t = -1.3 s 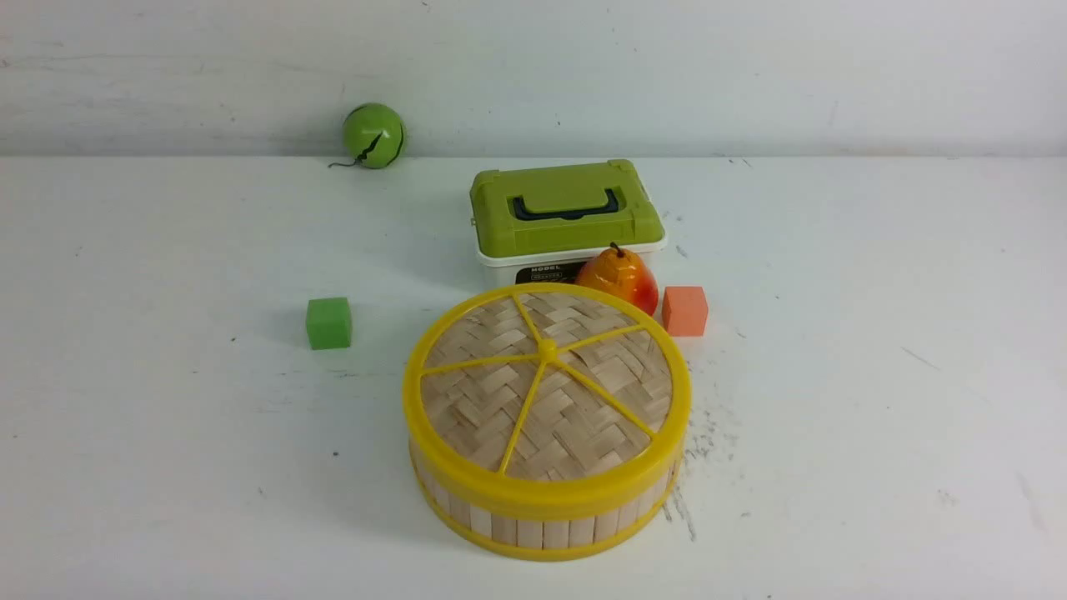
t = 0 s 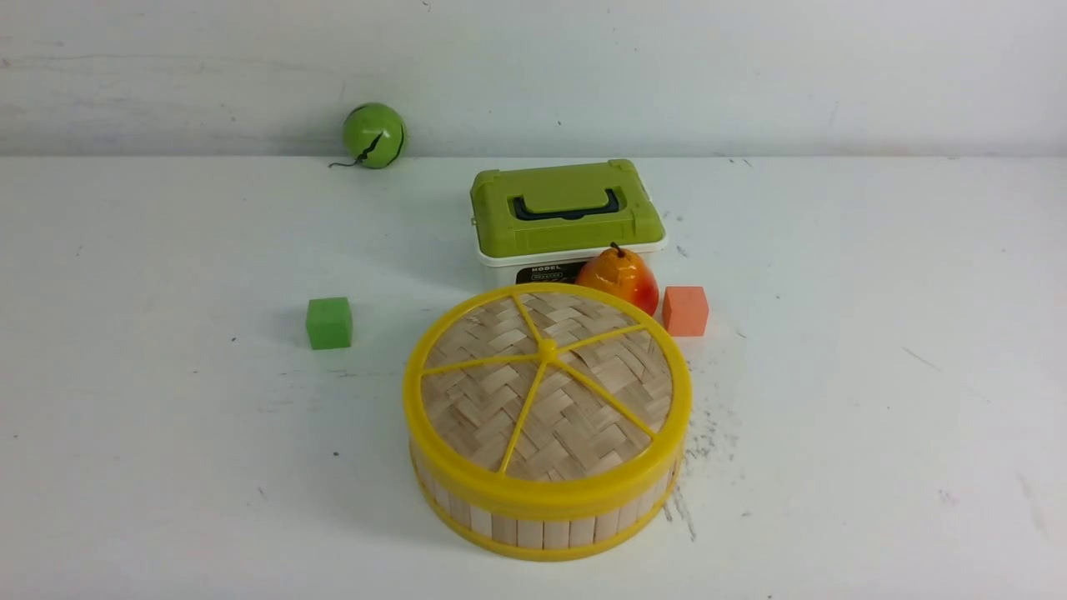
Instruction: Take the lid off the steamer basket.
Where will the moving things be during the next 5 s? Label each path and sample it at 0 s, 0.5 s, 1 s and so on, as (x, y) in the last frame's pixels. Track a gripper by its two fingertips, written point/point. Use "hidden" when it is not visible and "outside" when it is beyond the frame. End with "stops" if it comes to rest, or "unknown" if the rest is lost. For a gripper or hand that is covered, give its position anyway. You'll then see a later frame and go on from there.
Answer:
woven steamer lid with yellow rim: (547, 395) (547, 395) (547, 395) (547, 395) (547, 395) (547, 395) (547, 395) (578, 367) (858, 392) (857, 460) (852, 462)
robot's right gripper: outside outside outside outside (807, 312)/(809, 310) (534, 310)/(572, 281) (535, 362)/(566, 339) (543, 337)/(555, 328) (845, 319)/(860, 311) (847, 412)/(864, 406) (934, 279)/(972, 270)

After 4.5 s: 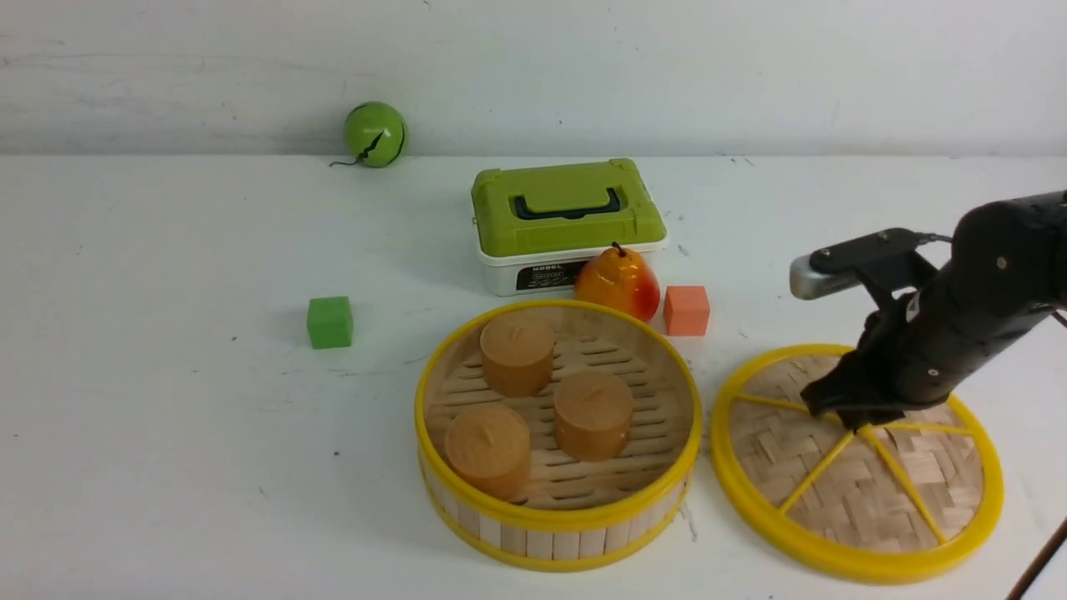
robot's right gripper: (847, 412)/(864, 406) (934, 279)/(972, 270) outside outside outside outside stops

